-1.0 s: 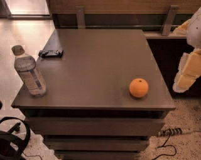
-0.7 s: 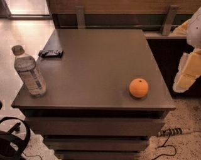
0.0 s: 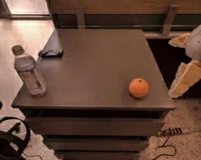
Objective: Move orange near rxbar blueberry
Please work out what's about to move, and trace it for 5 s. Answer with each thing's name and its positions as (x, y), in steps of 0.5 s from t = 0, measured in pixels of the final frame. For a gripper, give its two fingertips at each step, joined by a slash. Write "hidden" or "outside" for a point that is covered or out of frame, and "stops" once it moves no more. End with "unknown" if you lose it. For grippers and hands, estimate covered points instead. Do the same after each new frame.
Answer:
orange: (139, 88) (139, 88) (139, 88) (139, 88) (139, 88) (139, 88) (139, 88) (138, 88) (137, 88) (133, 81) (123, 67)
robot gripper with yellow fingers: (169, 43)/(171, 95) (162, 51)/(161, 99) (158, 56)/(154, 101) (151, 60)/(147, 104) (146, 65)/(142, 108) (143, 69)/(138, 107) (137, 75)/(133, 100) (135, 78)/(132, 96) (133, 79)/(131, 96) (129, 73)/(127, 89) (119, 60)/(116, 74)

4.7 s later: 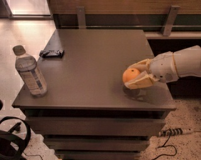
orange: (132, 77) (118, 62) (106, 52) (95, 44) (86, 43) (77, 46) (69, 48) (65, 50) (65, 51) (65, 50) (67, 49)
robot gripper with yellow fingers: (127, 69)/(125, 84) (114, 56)/(111, 69) (102, 47)/(99, 59) (91, 40)/(88, 50) (82, 40)/(79, 49) (74, 42)/(70, 51) (65, 45)/(62, 53) (62, 47)/(59, 55) (62, 47)/(58, 56) (63, 46)/(59, 56) (65, 44)/(60, 55)

